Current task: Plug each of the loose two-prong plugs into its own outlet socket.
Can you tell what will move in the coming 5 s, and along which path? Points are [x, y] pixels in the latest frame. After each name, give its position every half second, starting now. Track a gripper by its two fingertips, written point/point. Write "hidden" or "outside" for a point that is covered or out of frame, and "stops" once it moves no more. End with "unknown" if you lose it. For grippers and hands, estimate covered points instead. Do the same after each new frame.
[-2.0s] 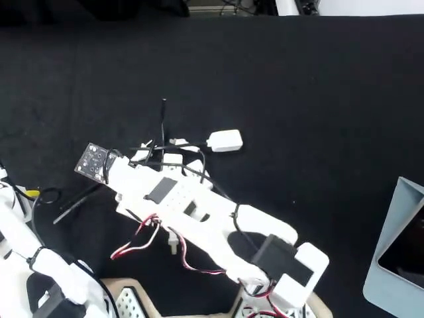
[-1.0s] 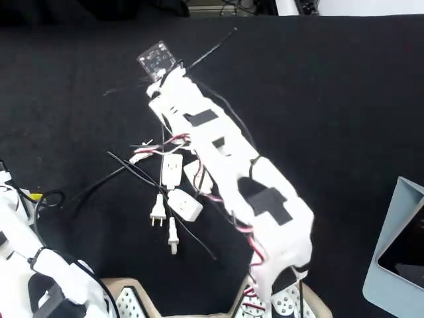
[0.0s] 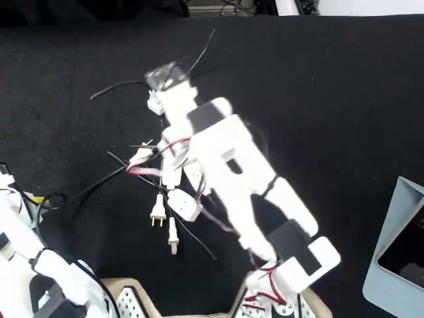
white two-prong plug with black cord: [173, 236] [174, 236] [176, 236] [175, 237] hidden hidden hidden hidden hidden hidden [208, 207]
left gripper: [28, 203]/[48, 199] [28, 204]/[49, 200] [28, 204]/[49, 200] [29, 203]/[49, 199] [29, 199]/[50, 195] [30, 195]/[51, 191] [38, 185]/[60, 182] [57, 166]/[80, 166] [72, 152]/[97, 154] [74, 157]/[99, 158] [75, 158]/[100, 160]
right gripper: [169, 142]/[187, 131] [160, 212]/[178, 199] [166, 238]/[185, 229] [169, 236]/[183, 229] [174, 224]/[187, 216] [180, 212]/[192, 204] [188, 206]/[200, 198] [199, 209]/[211, 201] [207, 211]/[219, 203] [203, 210]/[215, 202] [203, 211]/[215, 203]

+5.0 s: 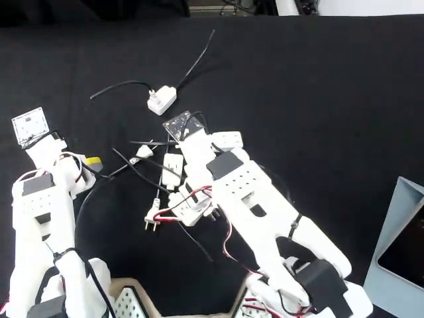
white two-prong plug with black cord: [208, 207] [208, 207] [208, 207] [214, 203] [220, 198] [226, 194] [225, 195] [222, 196] [222, 198] stops
right gripper: [203, 211]/[215, 203] [203, 211]/[215, 203] [203, 212]/[215, 204] [208, 207]/[221, 200] [214, 202]/[226, 195] [220, 198]/[233, 192] [219, 199]/[232, 193] [216, 200]/[229, 193] [215, 202]/[229, 195] stops

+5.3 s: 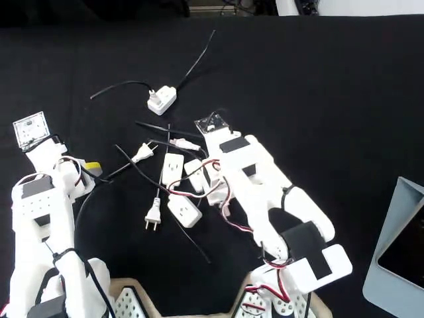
white two-prong plug with black cord: [222, 201] [221, 190] [221, 178] [221, 168] [226, 167] [228, 167] [228, 167] [225, 162] [201, 163] [176, 175] [170, 190]
left gripper: [75, 162]/[100, 164] [76, 178]/[100, 180] [76, 194]/[100, 196] [77, 208]/[100, 211] [79, 214]/[102, 217] [79, 217]/[103, 220] [79, 217]/[103, 220] [95, 210]/[118, 217] [98, 165]/[111, 165] [92, 141]/[114, 138] [123, 146]/[155, 152]
right gripper: [215, 203]/[229, 197] [215, 192]/[228, 187] [215, 181]/[228, 176] [216, 172]/[228, 168] [219, 169]/[232, 165] [220, 168]/[234, 164] [220, 167]/[234, 163] [217, 160]/[231, 157] [194, 165]/[208, 160] [171, 182]/[184, 174] [166, 196]/[178, 187]

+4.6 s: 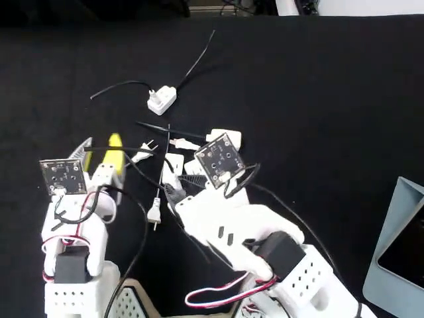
white two-prong plug with black cord: [171, 178] [170, 193] [178, 208] [203, 177] [223, 161] [226, 159] [226, 156] [245, 150] stops
white outlet socket with black cord: [172, 170] [172, 170] [172, 170] [172, 170] [172, 170] [172, 170] [172, 170] [172, 170] [171, 172] [143, 163] [111, 138]
white outlet socket with black cord: hidden hidden hidden [184, 210] [184, 210] [184, 210] [184, 210] [184, 210] [184, 210] [174, 198] [175, 198]
white two-prong plug with black cord: [153, 214] [153, 214] [153, 214] [153, 214] [153, 214] [153, 214] [153, 214] [153, 214] [153, 214] [125, 209] [124, 209]
left gripper: [91, 138]/[115, 134] [131, 148]/[165, 157] [145, 156]/[182, 169] [111, 153]/[147, 159] [105, 160]/[138, 167] [82, 156]/[112, 161] [81, 148]/[110, 155] [152, 155]/[176, 162] [166, 159]/[189, 162] [141, 146]/[164, 153] [105, 118]/[129, 122]
right gripper: [167, 185]/[180, 177] [166, 198]/[177, 189] [171, 204]/[182, 195] [196, 176]/[207, 169] [215, 158]/[226, 155] [218, 155]/[230, 153] [217, 154]/[229, 150] [236, 148]/[248, 145] stops

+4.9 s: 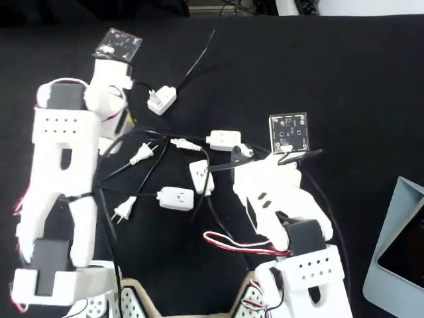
white two-prong plug with black cord: [245, 150] [245, 150] [245, 150] [245, 150] [245, 150] [245, 150] [245, 150] [245, 150] [245, 150] [223, 148] [168, 150]
white outlet socket with black cord: [111, 138] hidden hidden [101, 131] [93, 138] [89, 138] [83, 141] [91, 151] [109, 174] [113, 178] [113, 178]
left gripper: [110, 120]/[134, 124] [85, 108]/[109, 114] [85, 112]/[110, 116] [85, 119]/[110, 123] [84, 137]/[111, 141] [80, 136]/[108, 137] [73, 132]/[98, 130] [81, 137]/[104, 142] [105, 155]/[129, 161] [82, 144]/[110, 147] [45, 158]/[72, 155]
right gripper: [236, 148]/[248, 145] [236, 148]/[248, 145] [236, 148]/[248, 145] [236, 148]/[248, 145] [236, 148]/[248, 145] [236, 148]/[248, 145] [236, 148]/[248, 145] [236, 148]/[248, 145] [236, 148]/[248, 145] [213, 147]/[226, 142] [158, 152]/[170, 144]

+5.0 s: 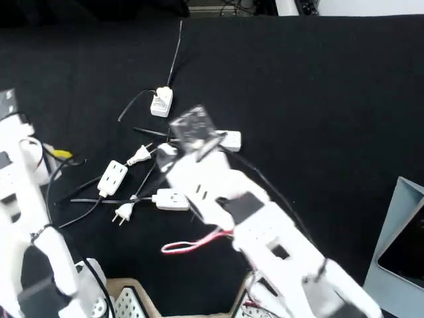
white two-prong plug with black cord: [159, 100] [159, 100] [159, 100] [159, 100] [159, 100] [159, 100] [162, 99] [166, 98] [170, 97] [174, 97] [180, 100]
white two-prong plug with black cord: [168, 150] [129, 158] hidden hidden hidden hidden hidden hidden hidden hidden hidden
white outlet socket with black cord: [113, 178] [113, 178] [113, 178] [113, 178] [112, 179] [111, 179] [132, 161] [166, 131] [200, 101] [216, 89] [219, 90]
white two-prong plug with black cord: [140, 155] hidden hidden hidden hidden hidden hidden hidden [146, 147] stops
left gripper: [45, 158]/[72, 155] [44, 172]/[70, 168] [44, 173]/[70, 170] stops
right gripper: [158, 152]/[170, 144] [123, 162]/[133, 153] [116, 169]/[125, 160] [113, 173]/[121, 164] [113, 175]/[121, 166] [112, 175]/[120, 166] [132, 157]/[142, 149] [168, 128]/[179, 123] [203, 98]/[216, 96] [221, 84]/[234, 83] [227, 76]/[241, 76]

